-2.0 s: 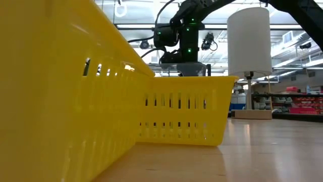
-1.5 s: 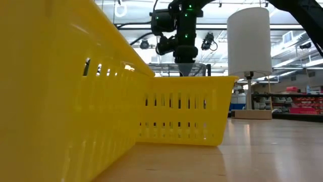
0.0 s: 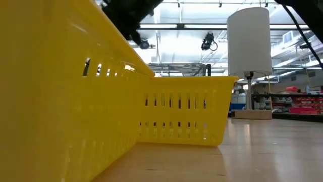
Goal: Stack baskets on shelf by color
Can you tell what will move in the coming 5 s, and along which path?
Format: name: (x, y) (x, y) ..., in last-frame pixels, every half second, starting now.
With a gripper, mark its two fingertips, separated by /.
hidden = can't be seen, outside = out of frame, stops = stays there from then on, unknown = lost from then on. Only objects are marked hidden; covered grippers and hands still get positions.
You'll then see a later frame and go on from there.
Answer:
translucent dark gray bin: (171, 95) (171, 95) (181, 95) (206, 96) (221, 96) stops
robot's right gripper: (91, 43)/(95, 46) (92, 70)/(96, 72) (104, 83)/(109, 84) (147, 101)/(151, 101) (147, 81)/(151, 83) (83, 8)/(90, 19) (90, 42)/(97, 52) (72, 19)/(78, 40) (152, 42)/(122, 45) (146, 42)/(117, 43) (138, 82)/(124, 78)

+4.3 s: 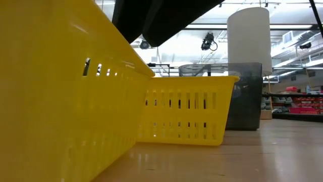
yellow slotted basket: (63, 94) (63, 94) (57, 86) (65, 52) (102, 29) (154, 23) (173, 43) (159, 57) (163, 79) (163, 100) (163, 100)
yellow slotted basket: (174, 110) (174, 110) (171, 110) (170, 110) (170, 110) (170, 110) (169, 111) (168, 110) (163, 111) stops
robot's right gripper: (150, 43)/(119, 44) (146, 84)/(120, 77) (133, 80)/(128, 79) outside outside outside outside (201, 7)/(200, 7) (220, 47)/(207, 48) (212, 19)/(197, 22) (192, 21)/(180, 25)

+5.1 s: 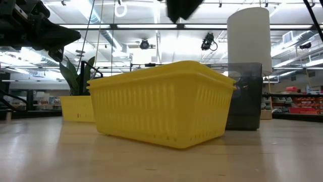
yellow slotted basket: (163, 100) (163, 100) (163, 100) (163, 100) (161, 100) (152, 102) (142, 104) (139, 104) stops
yellow slotted basket: (163, 111) (163, 111) (163, 111) (163, 111) (161, 111) (152, 110) (143, 109) (139, 109) stops
robot's right gripper: (184, 20)/(173, 24) (145, 17)/(138, 21) (109, 7)/(105, 10) (109, 11)/(106, 15) (139, 29)/(132, 33) (132, 82)/(127, 81) (129, 96)/(130, 94) (124, 65)/(126, 64) (115, 69)/(118, 69) (127, 84)/(130, 84) (128, 93)/(131, 92)

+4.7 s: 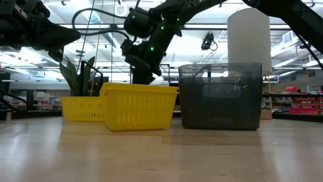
robot's right gripper: (130, 92)/(133, 91) (128, 93)/(131, 92) (121, 91)/(125, 90) (116, 92)/(120, 92) (109, 88)/(114, 89) (135, 100)/(138, 101) (138, 88)/(141, 88) (122, 82)/(130, 84) (119, 100)/(129, 103) (123, 100)/(125, 101) (116, 94)/(116, 94)

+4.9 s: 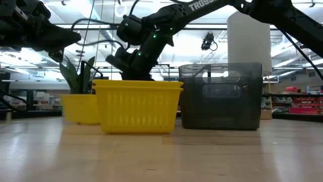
yellow slotted basket: (96, 109) (110, 92) (124, 76) (133, 73) (135, 90) (135, 97) stops
robot's right gripper: (120, 99)/(120, 99) (112, 67)/(112, 67) (128, 42)/(129, 42) (142, 59)/(143, 60) (144, 69)/(145, 72) (130, 42)/(133, 49) (116, 8)/(120, 20) (120, 50)/(125, 58) (122, 61)/(128, 72) (113, 48)/(119, 58) (72, 8)/(86, 26)

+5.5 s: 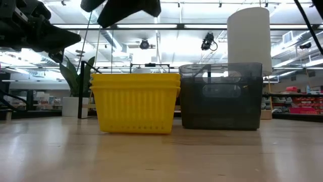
yellow slotted basket: (135, 104) (135, 104) (135, 104) (134, 91) (136, 81) (142, 60) (146, 57) (149, 72) (151, 84) (152, 87) (153, 92)
yellow slotted basket: (135, 110) (135, 110) (135, 110) (134, 96) (136, 86) (142, 65) (146, 61) (149, 75) (151, 87) (152, 89) (153, 94)
yellow slotted basket: (135, 97) (135, 97) (135, 97) (134, 84) (136, 74) (142, 55) (146, 53) (149, 69) (151, 82) (152, 84) (153, 89)
robot's right gripper: (85, 15)/(99, 30) (107, 70)/(117, 73) (115, 112)/(123, 109) (122, 102)/(123, 102) (120, 85)/(121, 85) (132, 59)/(132, 59) (136, 44)/(137, 44) (140, 76)/(140, 76) (145, 84)/(145, 84) (145, 87)/(145, 87) (145, 93)/(147, 93)

